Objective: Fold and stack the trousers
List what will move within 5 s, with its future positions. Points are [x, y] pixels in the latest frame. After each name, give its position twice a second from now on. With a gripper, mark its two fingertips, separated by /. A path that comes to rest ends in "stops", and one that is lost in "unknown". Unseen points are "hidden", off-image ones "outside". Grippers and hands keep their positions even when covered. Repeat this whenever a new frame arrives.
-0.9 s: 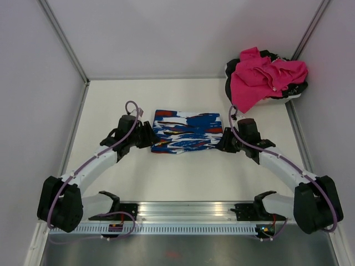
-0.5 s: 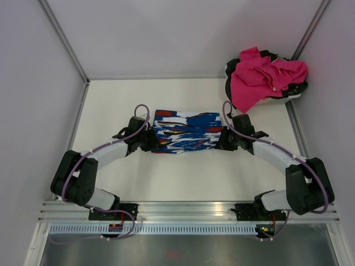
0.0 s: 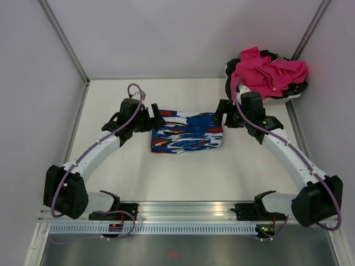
blue patterned trousers: [186, 131] [186, 131] [185, 129] [154, 104] [125, 94] [116, 93] stops
robot's left gripper: [149, 126]/[165, 123] [148, 130]/[161, 126] [160, 128]/[160, 128] [134, 95]/[134, 95] [98, 93]/[98, 93] [82, 90]/[95, 86] [112, 60]/[127, 58] [144, 83]/[156, 81] [144, 89]/[155, 88] [140, 95]/[146, 96] [141, 99]/[143, 99]
robot's right gripper: [211, 120]/[226, 120] [211, 126]/[224, 129] [211, 129]/[225, 132] [221, 123]/[236, 127] [219, 124]/[235, 128] [217, 122]/[232, 126] [213, 123]/[227, 127] [212, 128]/[226, 132] stops

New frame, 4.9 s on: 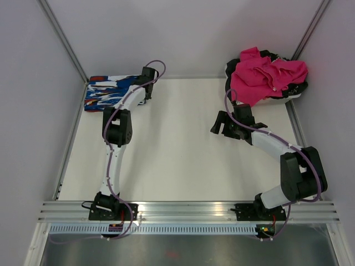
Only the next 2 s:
robot's left gripper: [141, 98]/[143, 98] [137, 101]/[145, 103] [133, 81]/[151, 82] [114, 116]/[134, 116] [110, 143]/[128, 143]
robot's right gripper: [211, 130]/[226, 134] [212, 131]/[226, 134] [214, 101]/[230, 103] [238, 111]/[258, 108] [238, 135]/[255, 134]

